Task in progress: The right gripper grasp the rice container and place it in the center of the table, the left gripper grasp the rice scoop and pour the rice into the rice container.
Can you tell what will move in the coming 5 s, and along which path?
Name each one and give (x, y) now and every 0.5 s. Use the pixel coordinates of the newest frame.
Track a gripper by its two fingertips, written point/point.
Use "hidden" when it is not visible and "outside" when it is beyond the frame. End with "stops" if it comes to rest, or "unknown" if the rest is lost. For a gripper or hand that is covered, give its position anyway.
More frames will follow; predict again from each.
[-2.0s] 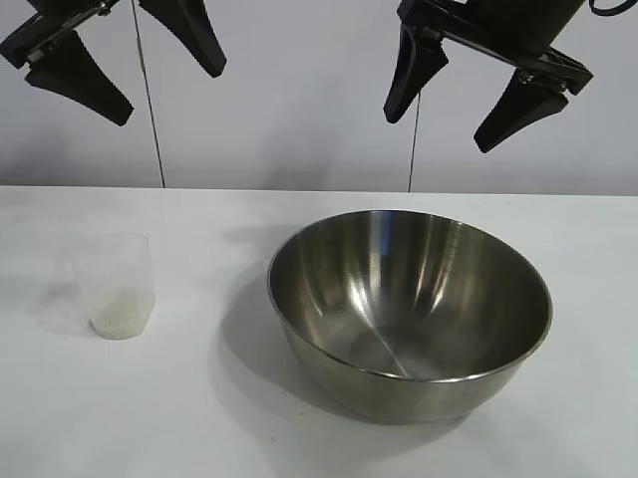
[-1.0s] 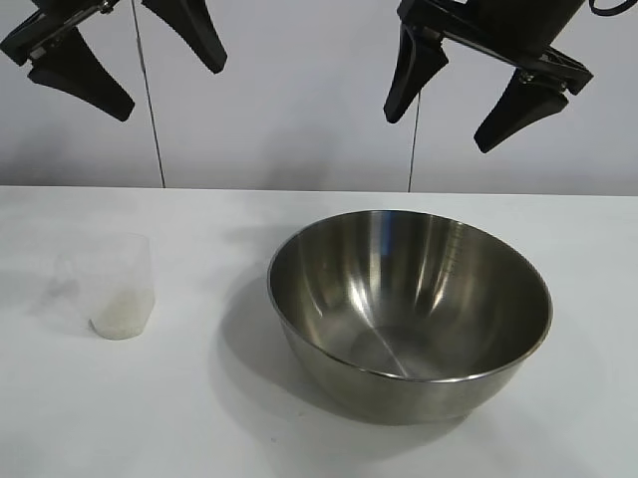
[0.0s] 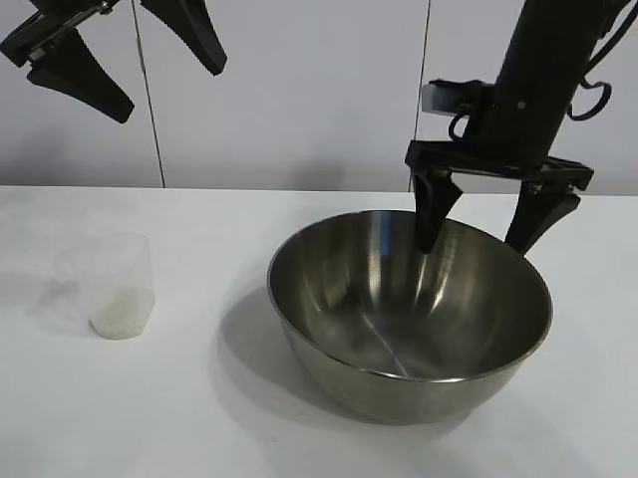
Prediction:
stainless steel bowl: (410, 315) (410, 315) (355, 284) (333, 284) (328, 286) (341, 290) (352, 293) (335, 283) (309, 269) (287, 260) (290, 286)
robot's right gripper: (443, 256)/(500, 260) (432, 293)/(475, 298) (451, 300)/(452, 300) (442, 217)/(443, 218) (440, 217)/(441, 217) (443, 222)/(467, 225) (457, 249)/(487, 250) (438, 293)/(442, 294) (427, 271)/(429, 271) (389, 259)/(391, 259) (404, 286)/(407, 286)

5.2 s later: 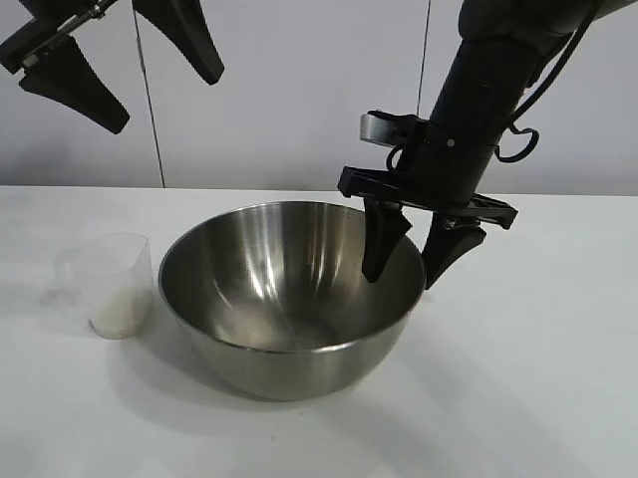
robot's left gripper: (137, 123)/(195, 92) (137, 123)/(195, 92) (138, 121)/(196, 91) (128, 116)/(183, 92) (32, 92)/(95, 79) (16, 148)/(80, 144) outside/(37, 192) outside/(10, 252) outside/(31, 344) outside/(46, 328) (13, 342)/(63, 346)
robot's right gripper: (381, 281)/(414, 287) (447, 212)/(492, 221) (504, 145)/(550, 157) (504, 144)/(550, 157) (489, 138)/(535, 153) (489, 137)/(534, 153) (487, 135)/(532, 150) (485, 133)/(529, 149) stops

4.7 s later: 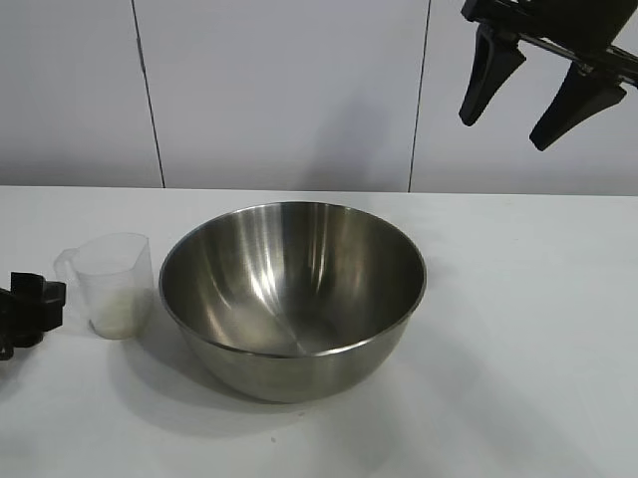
clear plastic rice scoop: (112, 284) (112, 284) (112, 284) (112, 284) (101, 284) (88, 284) (86, 282) (86, 282) (93, 280) (97, 279) (101, 278)
white rice: (122, 314) (122, 314) (122, 314) (122, 314) (110, 313) (96, 313) (94, 311) (96, 311) (103, 309) (106, 308) (109, 307)
robot's left gripper: (6, 308)/(57, 311) (19, 339)/(69, 343) (9, 318)/(58, 320) (21, 319)/(69, 320) (22, 295)/(70, 295) (39, 280)/(50, 279) (51, 264)/(51, 264) (46, 279)/(46, 279) (56, 308)/(68, 309) (20, 295)/(37, 295) (16, 284)/(50, 284)
robot's right gripper: (483, 131)/(527, 146) (483, 130)/(527, 146) (482, 130)/(527, 146) (482, 130)/(526, 145) (479, 128)/(522, 144) (477, 127)/(521, 144) (477, 127)/(520, 143) (476, 127)/(520, 143) (471, 124)/(514, 141) stops

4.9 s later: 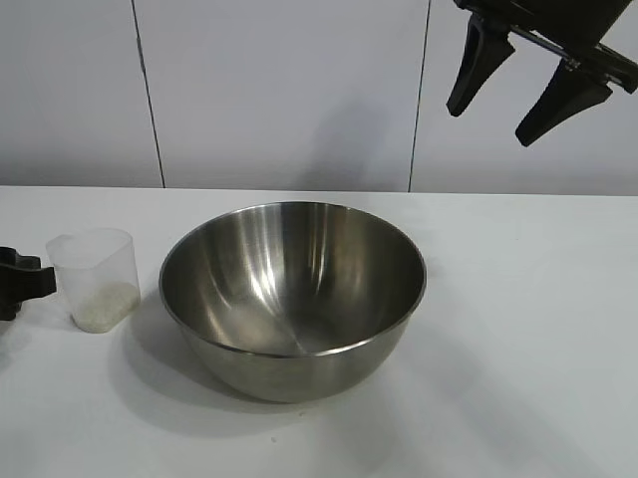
clear plastic rice scoop: (97, 279) (113, 276) (122, 274) (125, 273) (126, 273) (126, 273) (126, 273) (126, 273) (126, 273) (127, 273) (120, 260)
white rice: (106, 308) (121, 305) (130, 304) (132, 302) (133, 302) (133, 302) (133, 302) (133, 302) (133, 302) (133, 302) (128, 289)
robot's left gripper: (7, 284)/(41, 283) (36, 286)/(69, 286) (49, 287)/(81, 289) (55, 287)/(87, 289) (54, 321)/(86, 323) (53, 313)/(84, 314) (72, 292)/(101, 293) (75, 287)/(105, 288) (75, 288)/(104, 288) (80, 277)/(109, 277) (94, 265)/(98, 265)

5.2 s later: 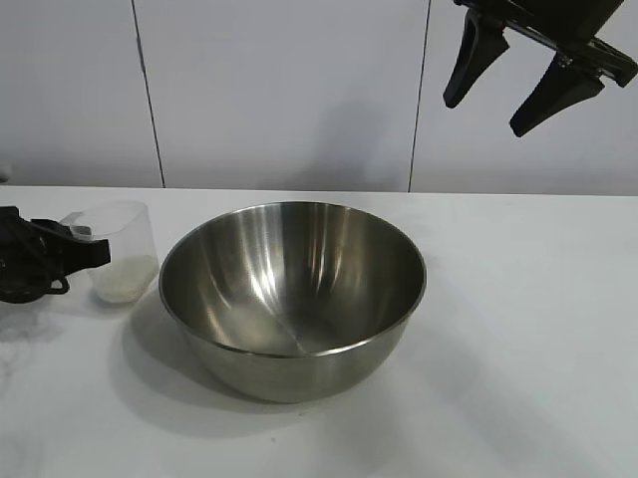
clear plastic rice scoop: (116, 251) (107, 188) (133, 152) (201, 146) (257, 177) (241, 182) (246, 193) (242, 180) (240, 124) (244, 149) (239, 144)
white rice: (126, 280) (113, 219) (141, 191) (200, 185) (241, 210) (230, 201) (240, 206) (239, 194) (264, 167) (291, 280) (285, 325)
robot's left gripper: (96, 251)/(96, 251) (82, 181)/(83, 181) (106, 133)/(106, 133) (182, 118)/(182, 118) (243, 139)/(244, 139) (248, 139)/(248, 139) (275, 146)/(275, 147) (282, 133)/(282, 134) (294, 49)/(294, 49) (296, 86)/(296, 86) (294, 80)/(293, 80)

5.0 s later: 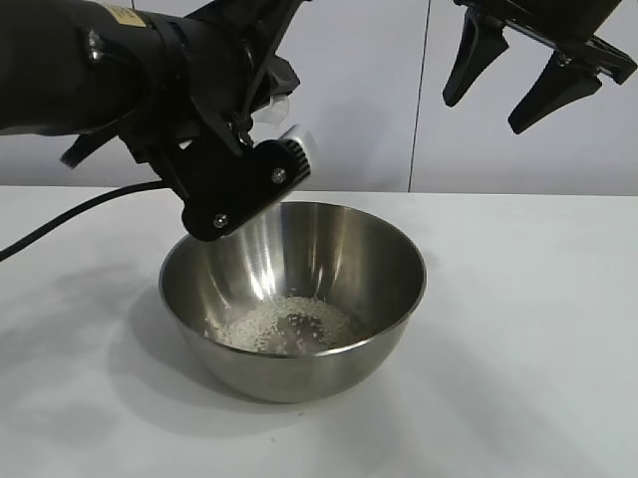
clear plastic rice scoop: (239, 144) (237, 132) (184, 80) (137, 45) (126, 125) (46, 192) (76, 257) (96, 284) stops
robot's left gripper: (294, 80)/(293, 80) (276, 84)/(276, 85) (176, 13)/(176, 13) (99, 50)/(99, 50) (89, 131)/(89, 131) (5, 183)/(5, 183) (50, 255)/(50, 255) (38, 281)/(71, 284) (8, 300)/(46, 305) outside outside/(18, 238)

